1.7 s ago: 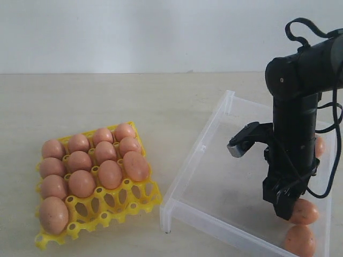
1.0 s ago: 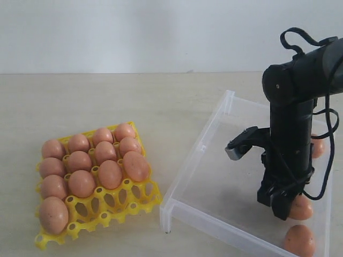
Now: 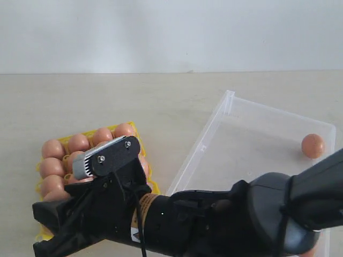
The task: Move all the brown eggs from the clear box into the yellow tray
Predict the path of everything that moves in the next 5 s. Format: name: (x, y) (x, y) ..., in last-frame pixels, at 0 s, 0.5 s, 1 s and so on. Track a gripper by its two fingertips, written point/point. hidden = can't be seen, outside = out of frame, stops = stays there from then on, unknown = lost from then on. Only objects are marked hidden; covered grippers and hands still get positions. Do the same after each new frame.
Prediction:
brown egg: (58, 203) (72, 198) (80, 195) (84, 196) (85, 197) (83, 198) hidden (85, 209) stops
robot's right gripper: (35, 211)/(62, 194) (54, 205)/(77, 187) (69, 194)/(92, 177) (70, 198)/(94, 183) (72, 201)/(95, 188) (66, 208)/(90, 193) (61, 206)/(90, 189) (113, 167)/(137, 158) (231, 153)/(256, 135) (261, 202)/(285, 180) (268, 223)/(293, 202)

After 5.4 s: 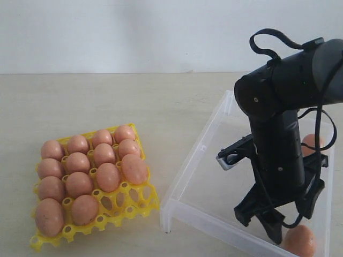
brown egg: (300, 241) (307, 243) (311, 244) (297, 224) (262, 192) (267, 193) (273, 195) (278, 197) (257, 176) (161, 111) (47, 42)
brown egg: (313, 146) (315, 146) (316, 146) (314, 139) (306, 129) (307, 130) (308, 130) (309, 131) (306, 130) (303, 128) hidden
clear plastic box: (258, 179) (262, 181) (265, 182) (262, 172) (246, 155) (246, 155) (247, 156) (247, 156) (245, 153) stops
robot's right gripper: (279, 237)/(305, 215) (291, 249)/(316, 225) outside/(317, 237) (289, 240)/(308, 219) (246, 196)/(263, 185) (246, 171)/(247, 171) (245, 185)/(269, 170) (266, 205)/(293, 188) (261, 203)/(281, 192) (158, 100)/(181, 97) (18, 34)/(56, 40)

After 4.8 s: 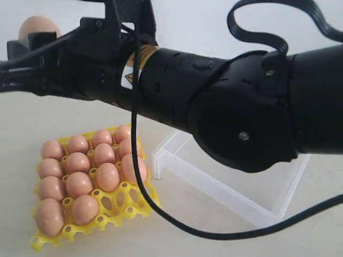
brown egg: (40, 40) (57, 47) (78, 149) (91, 189) (100, 193) (100, 194) hidden (113, 202) stops
robot's right gripper: (10, 49)/(49, 46) (32, 46)/(54, 55) (60, 202)/(74, 183) (82, 203)/(96, 183) (93, 212)/(107, 192) (91, 212)/(105, 193) (88, 217)/(107, 190) (86, 164)/(108, 138) (229, 62)/(247, 53) (284, 113)/(317, 103) (278, 126)/(299, 130)

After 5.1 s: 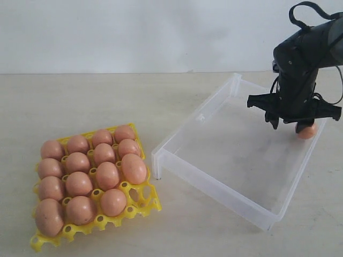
brown egg: (306, 129) (306, 129) (306, 129) (306, 129) (306, 129) (300, 128) (300, 129) hidden hidden (125, 90) (134, 48)
robot's right gripper: (277, 126)/(298, 129) (266, 118)/(301, 120) (266, 117)/(301, 120) (277, 106)/(314, 108) (280, 114)/(316, 116) (279, 128)/(314, 130) (292, 133)/(313, 133) (260, 93)/(282, 92) (152, 6)/(176, 5) (140, 133)/(146, 108) (86, 25)/(104, 26)

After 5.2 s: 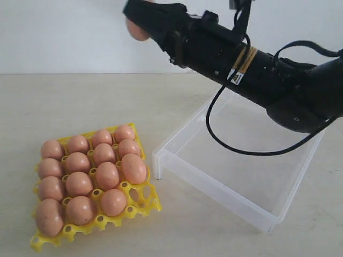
brown egg: (140, 20) (114, 146) (117, 125) (120, 105) (126, 152) (139, 177) (144, 179) (141, 181) (138, 183) (139, 187) (140, 194)
robot's right gripper: (130, 9)/(142, 21) (104, 156)/(112, 145) (100, 199)/(111, 178) (95, 104)/(116, 95) (110, 167)/(126, 156) (126, 191)/(142, 178) (132, 183)/(149, 172) (127, 192)/(144, 180) (124, 192)/(140, 179) (126, 195)/(142, 181) (123, 197)/(145, 179)

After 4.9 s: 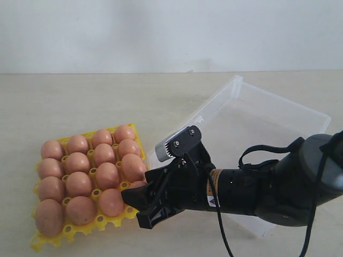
robot's right gripper: (124, 197)/(145, 179) (120, 194)/(141, 176) (150, 102)/(151, 102) outside outside outside outside outside outside outside outside

